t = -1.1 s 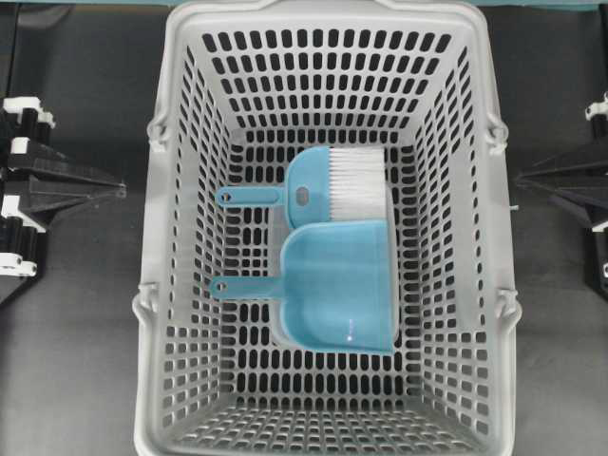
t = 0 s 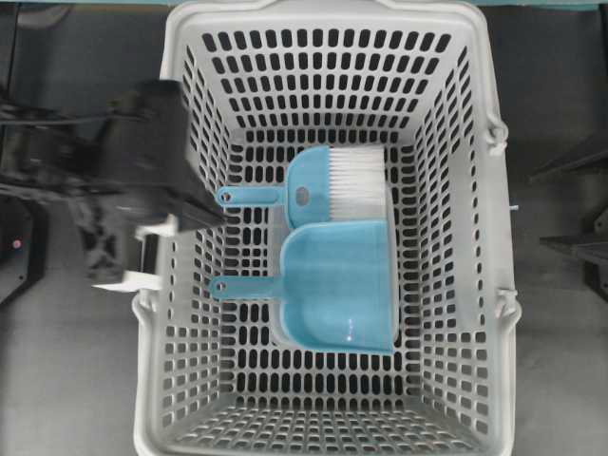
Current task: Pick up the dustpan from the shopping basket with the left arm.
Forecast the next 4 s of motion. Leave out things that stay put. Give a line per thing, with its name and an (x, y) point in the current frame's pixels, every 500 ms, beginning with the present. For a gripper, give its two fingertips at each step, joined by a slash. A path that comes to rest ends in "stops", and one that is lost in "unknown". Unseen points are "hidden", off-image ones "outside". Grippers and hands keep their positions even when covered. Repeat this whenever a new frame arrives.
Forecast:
blue dustpan: (325, 287) (325, 287) (325, 287) (325, 287) (327, 283) (328, 266) (333, 258) (333, 251) (332, 243)
robot's left gripper: (232, 214)/(231, 227) (289, 225)/(281, 296) (278, 249)/(270, 315) (263, 256)/(257, 312) (268, 266)/(265, 292) (268, 247)/(264, 277) (277, 241)/(274, 272) (276, 230)/(276, 261) (272, 232)/(273, 263)
robot's right gripper: (558, 251)/(548, 170) (567, 249)/(557, 170) (568, 250)/(558, 172) (566, 252)/(556, 175) (564, 254)/(554, 179) (569, 252)/(560, 178) stops

